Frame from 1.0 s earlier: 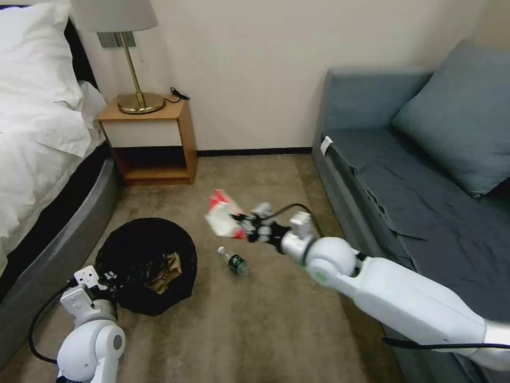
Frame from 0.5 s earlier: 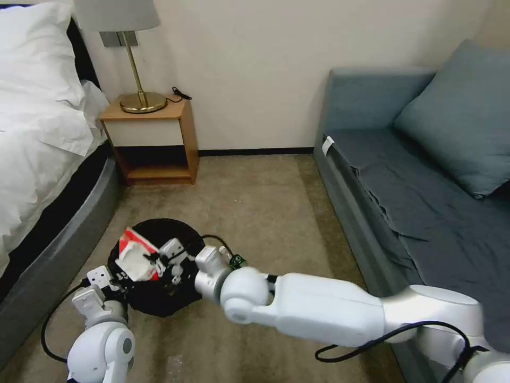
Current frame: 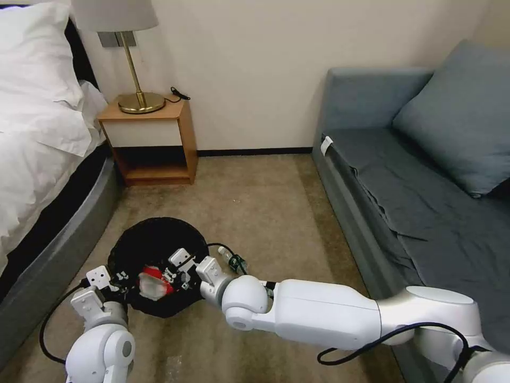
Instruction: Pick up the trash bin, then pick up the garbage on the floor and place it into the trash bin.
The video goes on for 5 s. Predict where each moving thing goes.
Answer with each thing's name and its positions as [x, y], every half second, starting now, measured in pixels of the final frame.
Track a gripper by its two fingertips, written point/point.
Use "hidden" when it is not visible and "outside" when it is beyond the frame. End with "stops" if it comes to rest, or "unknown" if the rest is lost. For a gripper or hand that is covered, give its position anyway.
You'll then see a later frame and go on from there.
black-lined trash bin: [159, 267] [151, 264] [141, 263] [136, 263] [133, 263] [135, 262] [135, 261] [134, 261] [130, 263] stops
red and white wrapper: [155, 283] [143, 282] [133, 281] [129, 280] [127, 280] [128, 279] [128, 278] [127, 278] [124, 281] stops
plastic bottle with green label: [234, 262] [234, 262] [234, 262] [234, 264] [234, 270] [234, 292] [233, 297] stops
crumpled brown paper: [175, 274] [171, 271] [162, 270] [158, 269] [156, 269] [158, 268] [157, 267] [156, 266] [152, 269] stops
robot's left gripper: [118, 269]/[119, 269] [111, 267]/[112, 267] [98, 268]/[99, 267] [92, 268]/[93, 267] [91, 267]/[92, 267] [92, 267]/[93, 266] [93, 266]/[94, 266] [92, 266]/[93, 265] [87, 269]/[88, 268] stops
robot's right gripper: [165, 260]/[159, 266] [205, 198]/[181, 213] [331, 160]/[291, 169] [357, 224]/[312, 225] [349, 224]/[305, 225] [346, 220]/[303, 223] [308, 208]/[273, 216] [255, 240]/[227, 252] [237, 273]/[217, 294] [238, 281]/[222, 304] [242, 286]/[228, 306]

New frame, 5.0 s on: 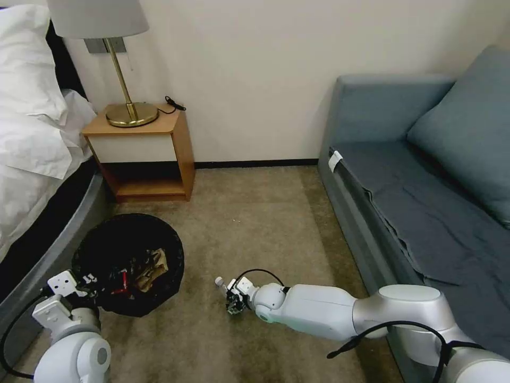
black-lined trash bin: [128, 265] [130, 265] [132, 266] [137, 267] [142, 270] [147, 274] [153, 278] [157, 285] [160, 290] stops
red and white wrapper: [122, 282] [123, 282] [125, 284] [129, 285] [135, 288] [143, 292] [151, 297] [155, 301] [159, 304] stops
plastic bottle with green label: [233, 297] [232, 297] [237, 246] [179, 232] [151, 240] [154, 253] [157, 267] [160, 276] [162, 283] stops
crumpled brown paper: [151, 270] [152, 270] [155, 272] [158, 275] [163, 278] [170, 281] [176, 284] [180, 286] stops
robot's left gripper: [84, 271]/[85, 271] [86, 271]/[87, 271] [88, 271]/[89, 270] [96, 272]/[97, 272] [99, 272]/[100, 271] [102, 272]/[103, 272] [114, 287]/[115, 286] [124, 307]/[125, 306] [112, 293]/[122, 285] [85, 273]/[119, 259] [111, 249]/[151, 245]
robot's right gripper: [242, 286]/[228, 306] [236, 294]/[231, 302] [238, 259]/[234, 262] [178, 219]/[173, 223] [163, 257]/[157, 263] [170, 243]/[148, 265] [181, 207]/[149, 232] [207, 198]/[175, 220] [229, 200]/[198, 219] [250, 195]/[218, 211] [348, 167]/[306, 171]

